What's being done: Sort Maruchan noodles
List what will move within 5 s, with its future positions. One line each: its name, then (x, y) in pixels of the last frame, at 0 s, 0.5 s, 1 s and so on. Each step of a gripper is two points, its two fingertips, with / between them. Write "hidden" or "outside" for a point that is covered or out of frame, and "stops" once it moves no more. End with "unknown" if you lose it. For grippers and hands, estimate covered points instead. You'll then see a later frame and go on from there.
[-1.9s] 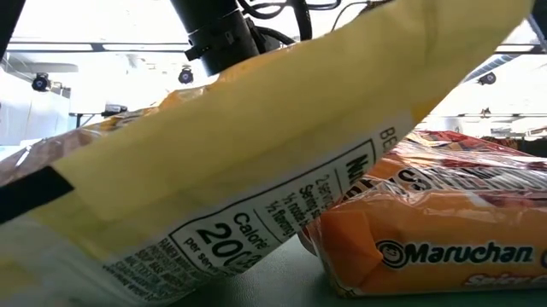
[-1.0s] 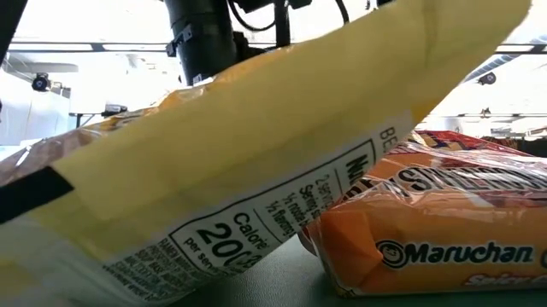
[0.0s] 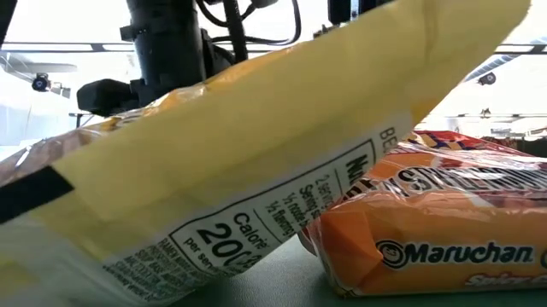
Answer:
left gripper: (167, 188)/(222, 179) (209, 196)/(261, 183) (197, 147)/(236, 135) (182, 131)/(220, 119) (166, 137)/(210, 124) (167, 153)/(218, 141) (188, 200)/(235, 188) (184, 196)/(235, 183) (178, 188)/(232, 170) (185, 183)/(236, 161) (209, 183)/(249, 158)
right gripper: (342, 145)/(368, 145) (329, 149)/(355, 149) (332, 146)/(358, 146) (336, 151)/(361, 151) (340, 160)/(365, 160) (342, 166)/(368, 166) (342, 166)/(368, 166) (342, 166)/(368, 166) (347, 166)/(370, 169) (351, 166)/(373, 171) (354, 166)/(376, 171)

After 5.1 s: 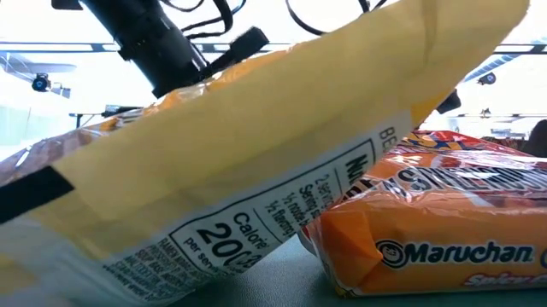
yellow Maruchan noodle packet: hidden hidden hidden hidden hidden hidden (143, 101) (113, 125) (82, 148) (79, 158) hidden
left gripper: (214, 183)/(252, 158) (222, 192)/(248, 175) (235, 183)/(245, 177) (238, 183)/(246, 177) (203, 139)/(211, 135) (169, 95)/(176, 92) (138, 79)/(144, 77) (112, 104)/(118, 104) (86, 130)/(92, 130) (85, 141)/(92, 141) (99, 149)/(107, 148)
right gripper: (355, 166)/(376, 171) (355, 166)/(376, 171) (355, 166)/(376, 171) (355, 166)/(376, 171) (371, 160)/(391, 167) (388, 153)/(406, 164) (396, 148)/(413, 160) (393, 145)/(409, 156) (390, 142)/(405, 151) stops

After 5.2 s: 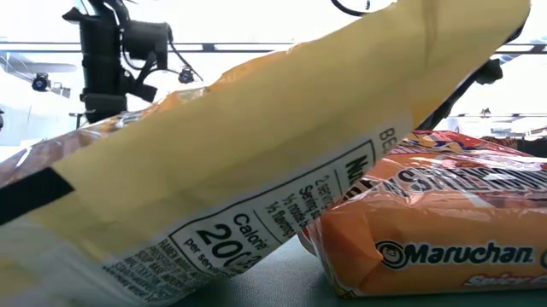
yellow noodle packet with nutrition label: (235, 158) (235, 158) (235, 158) (235, 158) (235, 158) (211, 148) (161, 140) (150, 138) stops
red-orange Saucy Noods packet: (438, 215) (438, 215) (438, 215) (438, 215) (438, 215) (438, 215) (433, 208) (425, 196) stops
left gripper: (104, 155)/(113, 153) (154, 113)/(166, 107) (195, 83)/(213, 72) (203, 79)/(227, 60) (222, 62)/(221, 41) (253, 79)/(274, 51) (280, 78)/(310, 45) (291, 77)/(325, 43) (338, 64)/(379, 44) (378, 69)/(369, 9) (388, 122)/(397, 87)
right gripper: (389, 141)/(403, 149) (392, 141)/(408, 149) (390, 136)/(407, 146) (383, 121)/(402, 136) (380, 102)/(402, 119) (370, 108)/(391, 98) (421, 175)/(406, 125) (364, 171)/(369, 115) (419, 78)/(409, 39) (464, 123)/(430, 62) (460, 120)/(429, 75)

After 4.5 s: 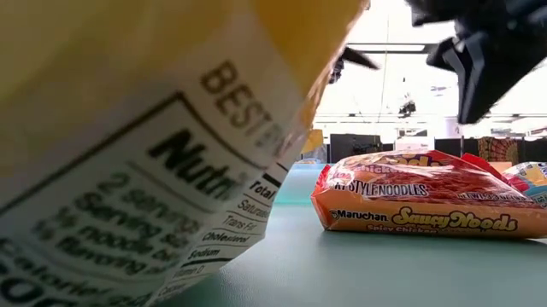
red-orange Saucy Noods packet: (425, 196) (425, 196) (425, 196) (419, 194) (409, 189) (401, 187) (399, 187) (402, 186) stops
left gripper: (378, 69)/(369, 9) (388, 122)/(397, 87) (399, 175)/(424, 165) (370, 202)/(388, 195) (352, 217)/(369, 211) (339, 225)/(355, 221) (335, 226)/(351, 224) stops
right gripper: (464, 123)/(430, 62) (460, 120)/(429, 75) (456, 118)/(429, 88) (431, 113)/(462, 113) (416, 115)/(450, 118) (404, 132)/(441, 133) (399, 151)/(435, 150) (402, 150)/(433, 152) (399, 138)/(425, 152) (382, 125)/(413, 151) (367, 140)/(409, 156)

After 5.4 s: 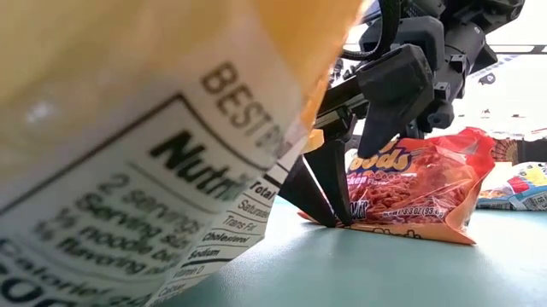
red-orange Saucy Noods packet: (403, 188) (410, 188) (412, 181) (407, 153) (402, 122) (405, 103) (423, 106) (432, 129) (438, 147) (431, 158) (426, 167)
left gripper: (334, 227)/(350, 225) (333, 227)/(350, 225) (308, 201)/(323, 199) (284, 179)/(300, 175) (262, 158)/(278, 154) (250, 148)/(267, 144) (256, 157)/(273, 153) stops
right gripper: (363, 157)/(406, 162) (379, 170)/(402, 166) (386, 160)/(405, 156) (388, 134)/(406, 131) (389, 105)/(406, 102) (398, 90)/(411, 87) (418, 97)/(425, 92) (427, 123)/(433, 118) (432, 144)/(438, 140) (426, 157)/(432, 154) (421, 169)/(428, 166)

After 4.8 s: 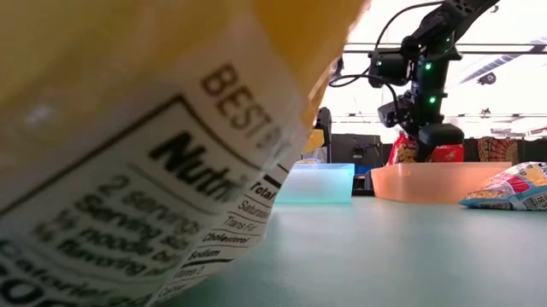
blue and yellow noodle packet: (521, 188) (521, 188) (521, 188) (521, 188) (521, 188) (521, 188) (521, 188) (521, 190) (520, 192) (463, 191) (440, 192)
left gripper: (256, 158)/(273, 153) (256, 158)/(273, 153) (256, 158)/(273, 153) (257, 159)/(274, 154) (268, 164)/(285, 160) (306, 175)/(321, 172) (344, 186)/(356, 184) (350, 188)/(363, 186) (348, 188)/(362, 186) (328, 163)/(342, 158) (338, 144)/(352, 141)
right gripper: (420, 165)/(426, 162) (422, 177)/(429, 173) (419, 175)/(427, 172) (410, 155)/(419, 155) (412, 139)/(419, 136) (453, 145)/(464, 145) (494, 152)/(508, 155) (502, 166)/(518, 165) (503, 182)/(520, 175) (451, 172)/(467, 166) (442, 163)/(470, 160)

